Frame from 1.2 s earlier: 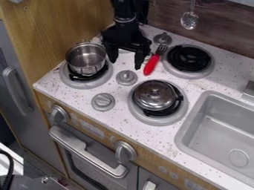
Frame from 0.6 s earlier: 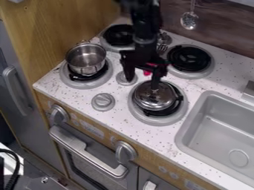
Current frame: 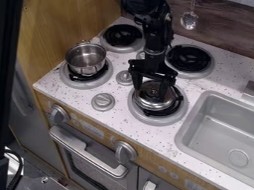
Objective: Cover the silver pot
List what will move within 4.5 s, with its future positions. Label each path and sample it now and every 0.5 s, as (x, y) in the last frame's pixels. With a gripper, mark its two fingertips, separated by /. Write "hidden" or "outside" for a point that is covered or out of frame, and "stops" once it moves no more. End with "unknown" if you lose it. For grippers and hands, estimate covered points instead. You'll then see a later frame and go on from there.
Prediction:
silver pot lid: (155, 95) (152, 90) (140, 67) (128, 45) (103, 42) (83, 51) (84, 56) (90, 54) stops
silver pot: (86, 59) (86, 59) (86, 59) (86, 59) (86, 59) (86, 59) (87, 59) (91, 58) stops
black robot gripper: (137, 90)/(161, 100) (141, 90)/(160, 94) (132, 69)/(146, 72) (124, 49)/(132, 50) (97, 42)/(104, 43) (77, 50)/(85, 50) (79, 55)/(87, 55) (86, 53)/(93, 54) (85, 45)/(102, 46) (83, 37)/(108, 39)

